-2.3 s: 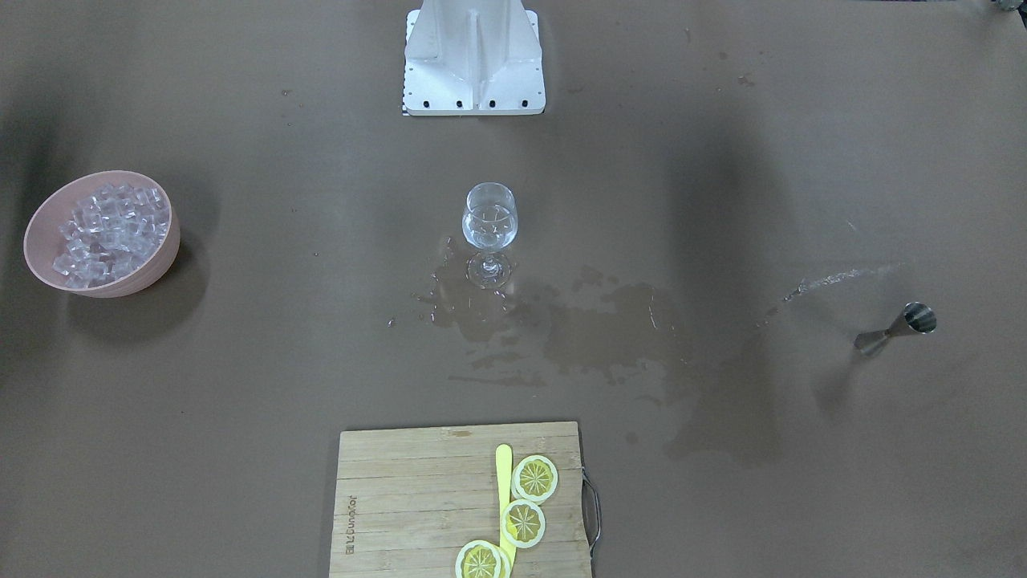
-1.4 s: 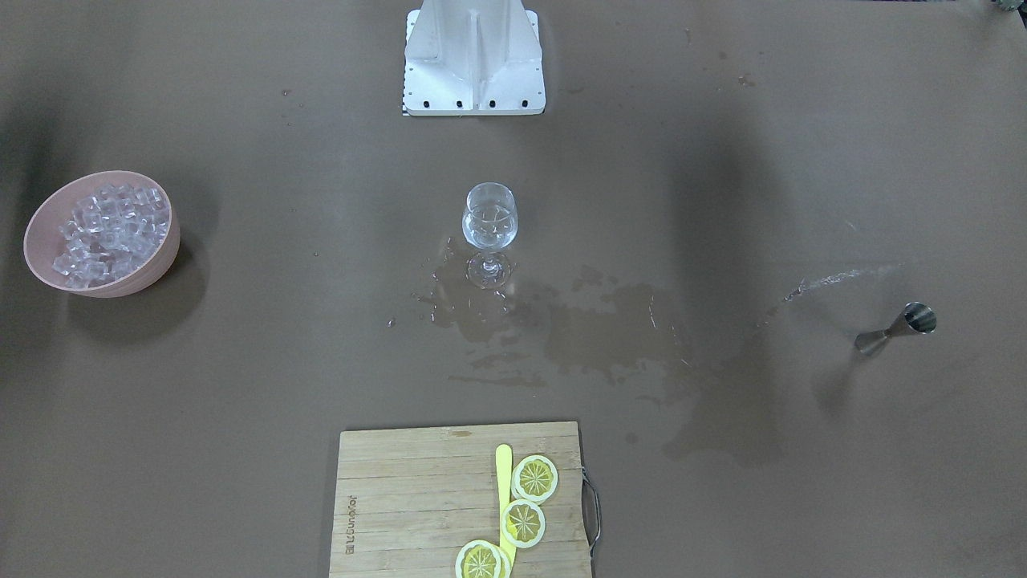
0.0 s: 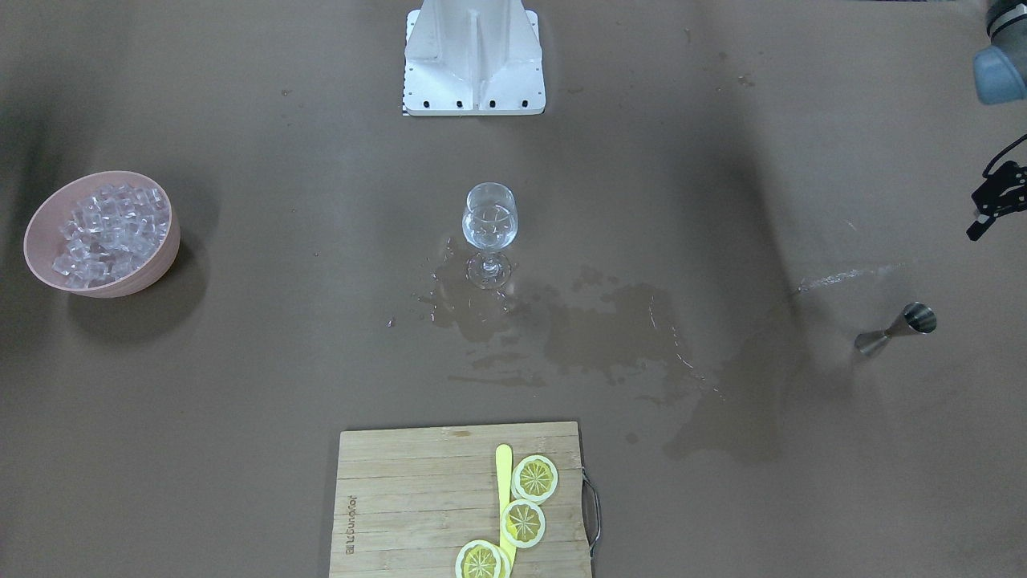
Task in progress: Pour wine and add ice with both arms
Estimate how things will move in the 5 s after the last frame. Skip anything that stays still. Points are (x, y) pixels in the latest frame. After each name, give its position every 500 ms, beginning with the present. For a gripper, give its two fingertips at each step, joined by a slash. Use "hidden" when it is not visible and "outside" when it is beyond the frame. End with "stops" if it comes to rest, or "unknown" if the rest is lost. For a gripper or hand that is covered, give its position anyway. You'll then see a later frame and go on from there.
robot's left gripper: outside/(974, 238) (1014, 285)/(953, 264) (986, 295)/(929, 274) (974, 301)/(918, 279) (962, 309)/(906, 287) (953, 320)/(897, 299) (938, 325)/(884, 304) (935, 327)/(881, 306) (937, 329)/(883, 308) (940, 332)/(886, 311) (923, 332)/(871, 311)

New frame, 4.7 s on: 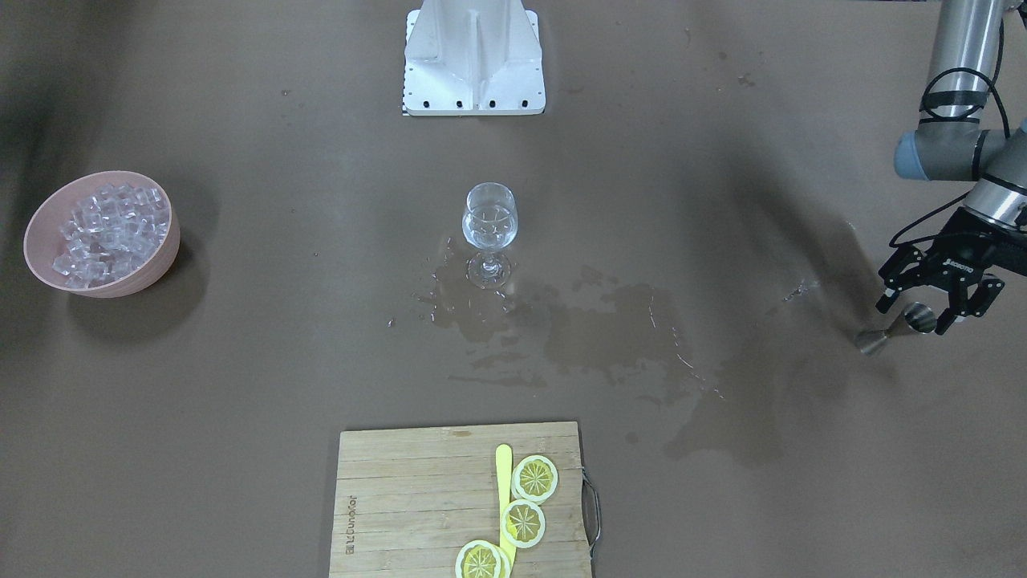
robot's left gripper: (933, 332)/(881, 312) (920, 332)/(868, 311) (923, 336)/(870, 315) (925, 343)/(872, 324) (922, 348)/(871, 330) (913, 349)/(869, 334) (907, 348)/(874, 336) (902, 347)/(877, 338) (896, 346)/(879, 340) stops

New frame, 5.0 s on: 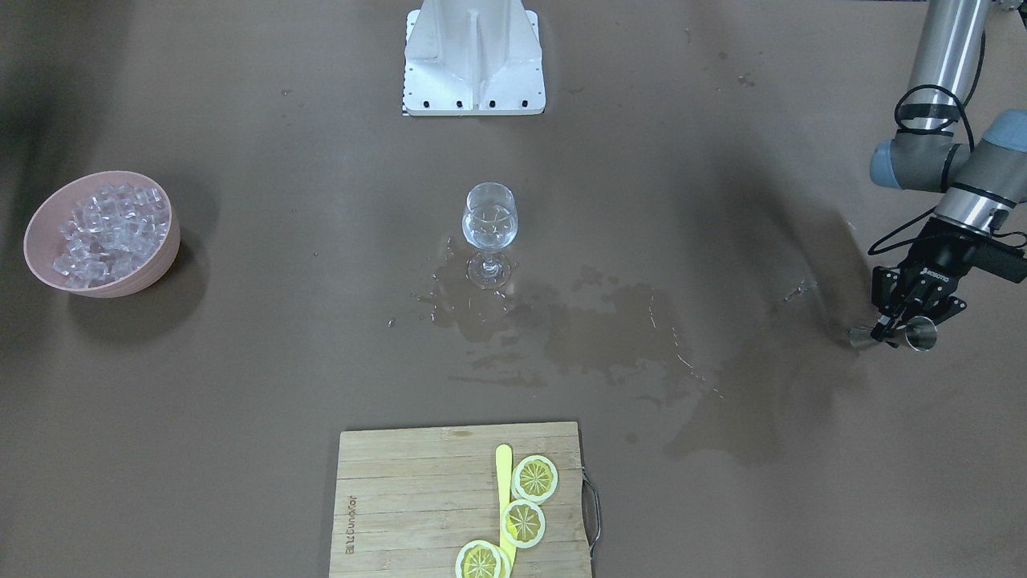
steel jigger: (895, 336) (891, 335) (886, 334) (874, 342) (861, 349) (848, 357) (819, 356) (774, 342) (721, 332) (666, 323) (621, 311)
robot's left gripper: (888, 345)/(876, 340) (883, 344)/(870, 338) (877, 345)/(864, 339) (882, 351)/(868, 346) (868, 355)/(853, 348) (842, 371)/(827, 363) (814, 373)/(798, 364) (775, 360)/(759, 351) (711, 352)/(696, 342) (667, 347)/(653, 336) (627, 334)/(615, 322)

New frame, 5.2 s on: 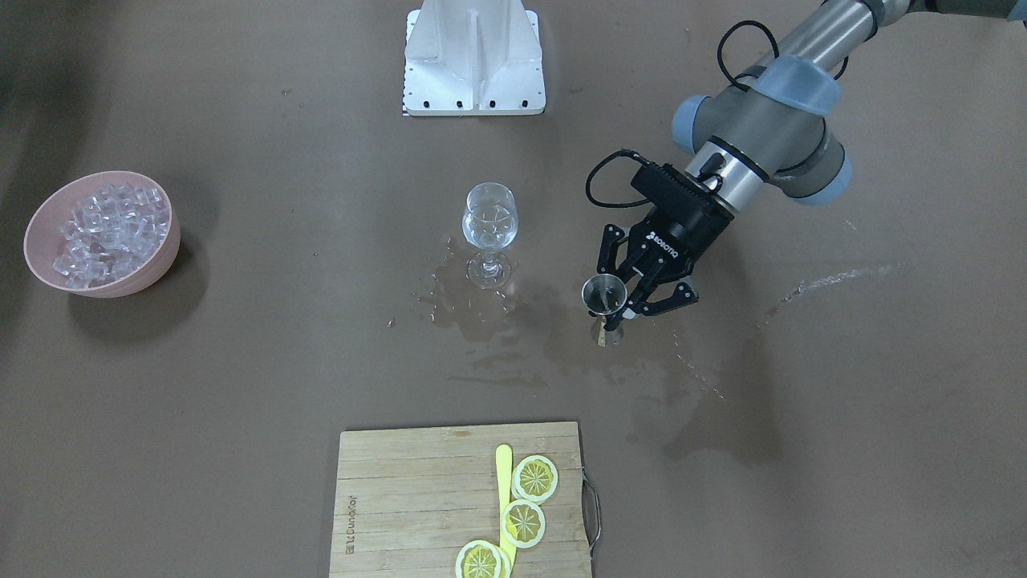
steel jigger: (605, 307) (577, 284) (556, 265) (549, 258) (545, 255) (542, 253) (537, 247) (532, 241) (527, 235) (532, 232) (537, 229)
robot's left gripper: (608, 328)/(596, 316) (576, 308)/(566, 297) (560, 285)/(550, 274) (553, 275)/(545, 264) (554, 275)/(546, 265) (545, 272)/(538, 263) (539, 262)/(532, 254) (534, 258)/(529, 251) (530, 252)/(525, 245) (536, 239)/(532, 235) (541, 241)/(537, 238)

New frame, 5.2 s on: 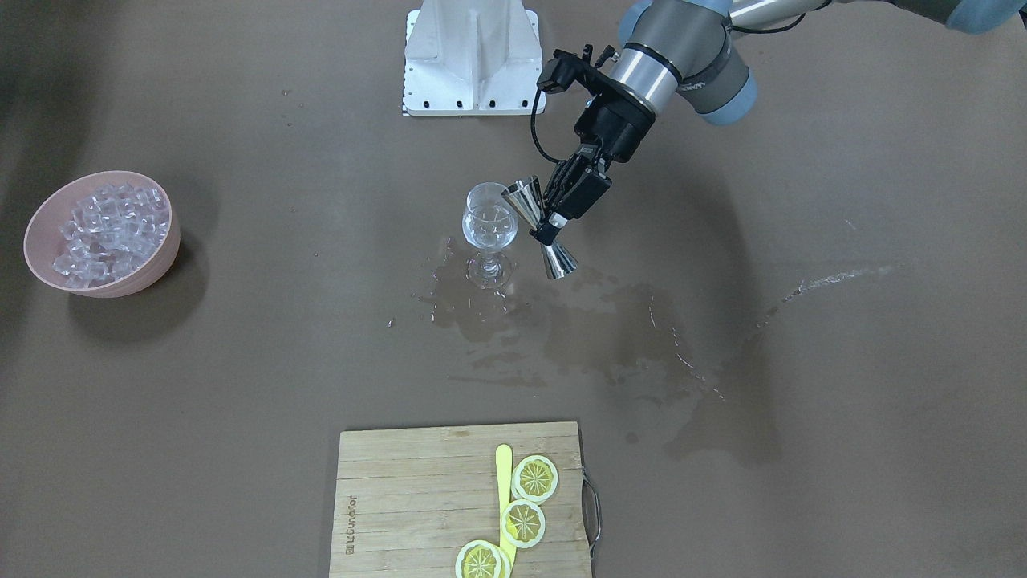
steel jigger: (539, 228) (541, 229) (543, 231) (547, 233) (540, 224) (534, 217) (532, 213) (534, 209) (539, 204) (544, 203) (547, 208)
robot's left gripper: (541, 241)/(537, 238) (541, 242)/(538, 240) (545, 245)/(542, 243) (549, 246)/(546, 246) (547, 242)/(545, 242) (536, 228)/(535, 230) (535, 225)/(534, 227) (537, 225)/(536, 227) (536, 210)/(536, 214) (547, 216)/(543, 217) (544, 218)/(539, 216)

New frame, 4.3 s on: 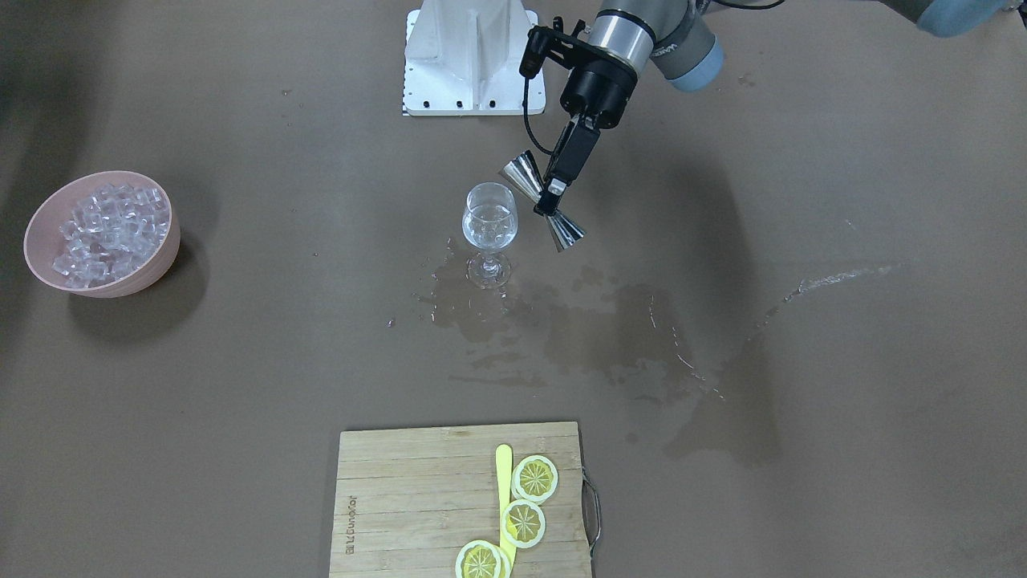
steel jigger: (542, 201) (546, 206) (549, 212) (640, 243) (732, 274) (817, 302) (899, 328) (945, 330) (990, 330) (1019, 331) hidden
robot's left gripper: (545, 213)/(542, 214) (546, 216)/(542, 216) (554, 229)/(547, 223) (624, 252)/(613, 244) (730, 288)/(716, 278) (822, 315)/(805, 307) (888, 333)/(870, 328) (976, 352)/(959, 349) (1002, 345)/(987, 343) outside/(1025, 329) outside
robot's right gripper: outside outside outside outside (37, 194)/outside (92, 233)/(30, 226) (109, 242)/(50, 232) (122, 237)/(66, 225) (126, 235)/(74, 222) stops

